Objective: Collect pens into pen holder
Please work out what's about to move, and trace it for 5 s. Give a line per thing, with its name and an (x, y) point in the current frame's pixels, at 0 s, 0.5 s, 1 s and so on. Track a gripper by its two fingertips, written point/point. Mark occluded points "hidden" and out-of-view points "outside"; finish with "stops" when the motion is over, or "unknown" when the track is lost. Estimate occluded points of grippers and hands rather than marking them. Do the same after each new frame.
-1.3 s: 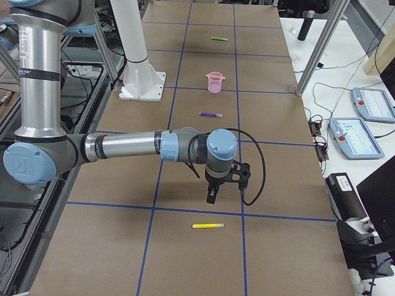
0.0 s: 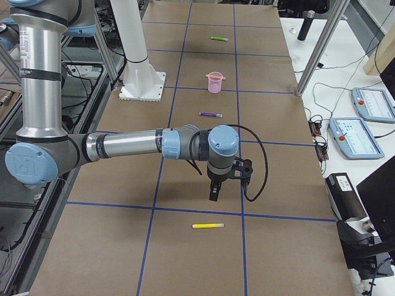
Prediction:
green pen: (219, 39) (219, 39) (219, 39) (219, 39) (219, 39) (219, 39) (219, 39) (220, 38) (223, 35) (226, 33) (231, 30)
robot's left gripper: outside (232, 3)/(231, 8) (228, 23)/(228, 28) (226, 31)/(225, 37) (222, 36)/(221, 42) (221, 38)/(220, 44) (221, 39)/(220, 44) (221, 40)/(220, 44) (221, 41)/(220, 43) (225, 38)/(225, 39) (235, 30)/(235, 30)

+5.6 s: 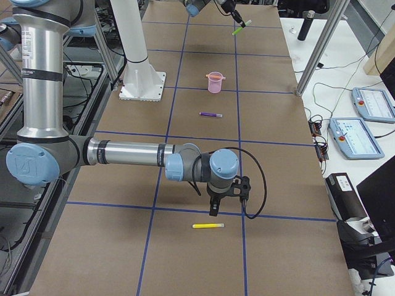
green pen: (241, 28) (241, 37) (241, 42) (241, 43) (241, 44) (241, 44) (241, 44) (240, 45) (233, 52) (227, 59) (224, 63)
yellow pen: (208, 226) (208, 226) (208, 226) (208, 226) (208, 226) (208, 226) (208, 226) (211, 223) (223, 203) (234, 184) (236, 179)
robot's left gripper: (244, 28)/(244, 29) (243, 39)/(243, 40) (244, 42)/(244, 43) (244, 43)/(244, 44) (244, 44)/(244, 44) (243, 44)/(243, 45) (243, 44)/(243, 45) (243, 45)/(243, 45) (236, 50)/(236, 51) (229, 61)/(229, 62) (226, 70)/(225, 71)
robot's right gripper: (216, 189)/(213, 211) (218, 212)/(217, 234) (219, 215)/(220, 236) (216, 217)/(218, 237) (214, 219)/(215, 235) (213, 222)/(214, 232) (213, 221)/(214, 231) (215, 223)/(215, 226) (227, 203)/(228, 206) (240, 177)/(241, 181) (243, 169)/(244, 173)

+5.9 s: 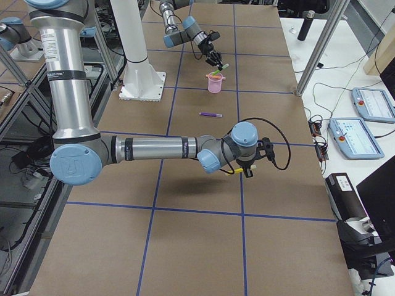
yellow pen: (241, 170) (241, 170) (246, 157) (251, 142) (254, 127) (253, 113) (252, 98) (251, 92) stops
robot's left gripper: (223, 70)/(221, 71) (222, 73)/(221, 74) (223, 73)/(221, 75) (224, 63)/(217, 68) (231, 55)/(227, 59) (231, 54)/(228, 60) (228, 64)/(226, 71) (225, 72)/(224, 78) (224, 75)/(222, 80) (222, 77)/(221, 81) (221, 78)/(220, 81)
robot's right gripper: (245, 167)/(246, 171) (245, 167)/(246, 171) (246, 165)/(247, 168) (252, 150)/(253, 154) (261, 119)/(262, 122) (262, 99)/(264, 102) (256, 89)/(258, 92) (254, 88)/(256, 91) stops

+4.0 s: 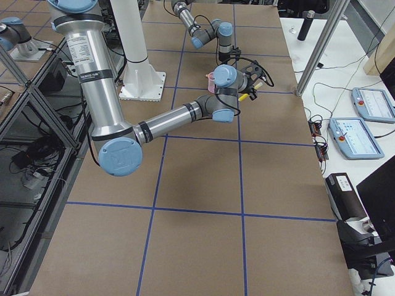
yellow pen: (251, 92) (251, 91) (251, 90) (251, 90) (249, 84) (246, 69) (231, 65) (225, 66) (220, 67) hidden hidden
orange pen: (215, 76) (215, 76) (216, 76) (217, 74) (222, 65) (235, 47) (246, 38) (249, 36) (249, 36) (242, 43) (236, 50)
robot's left gripper: (224, 76)/(222, 80) (222, 77)/(221, 81) (221, 78)/(220, 81) (220, 79)/(219, 80) (227, 69)/(226, 71) (240, 49)/(239, 50) (251, 37)/(251, 38) (255, 33)/(255, 34) (255, 34)/(255, 35) (257, 29)/(257, 30) (244, 42)/(244, 43)
robot's right gripper: (253, 88)/(255, 91) (253, 87)/(255, 90) (253, 87)/(255, 90) (253, 87)/(255, 89) (254, 82)/(255, 85) (248, 66)/(250, 69) (234, 60)/(235, 62) (226, 61)/(227, 63) (221, 64)/(224, 67) (221, 61)/(225, 72) (223, 80)/(225, 92)

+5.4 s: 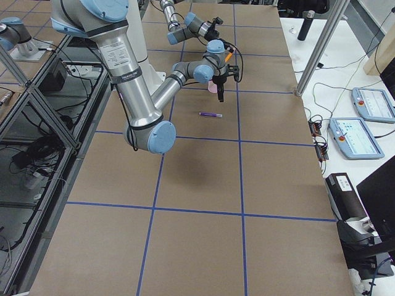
robot's left gripper: (234, 52)/(233, 53) (230, 60)/(230, 60) (230, 63)/(229, 64) (228, 65)/(227, 65) (227, 66)/(226, 67) (227, 67)/(226, 67) (226, 69)/(225, 69) (225, 66)/(222, 67) (225, 61)/(220, 63) stops
robot's right gripper: (221, 90)/(222, 101) (221, 97)/(220, 109) (222, 101)/(219, 112) (220, 101)/(217, 112) (220, 102)/(217, 112) (220, 106)/(217, 116) (220, 107)/(217, 118) (219, 108)/(217, 118) (218, 111)/(216, 119) (216, 112)/(215, 119) (216, 114)/(215, 117)

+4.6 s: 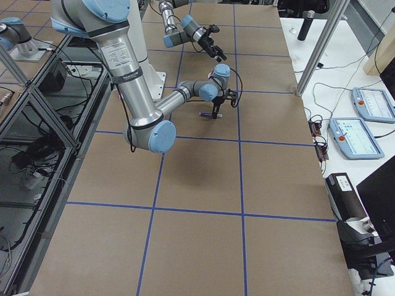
purple pen: (210, 115) (214, 106) (217, 98) (219, 85) (221, 72) (222, 63) (220, 66) (219, 69) (217, 72) (215, 76) (215, 79)
robot's left gripper: (225, 61)/(220, 63) (226, 61)/(221, 62) (233, 58)/(228, 60) (242, 49)/(240, 53) (242, 43)/(241, 48) (242, 42)/(241, 48) (242, 43)/(241, 49) (242, 43)/(241, 49) (242, 44)/(241, 50) (242, 44)/(241, 50) (244, 36)/(243, 42)
robot's right gripper: (216, 113)/(215, 118) (215, 114)/(215, 117) (219, 102)/(219, 104) (230, 77)/(230, 80) (231, 58)/(232, 61) (224, 61)/(225, 63) (223, 63)/(224, 65) (221, 64)/(222, 66) (220, 69)/(221, 70) (217, 61)/(221, 68) (216, 52)/(220, 65)

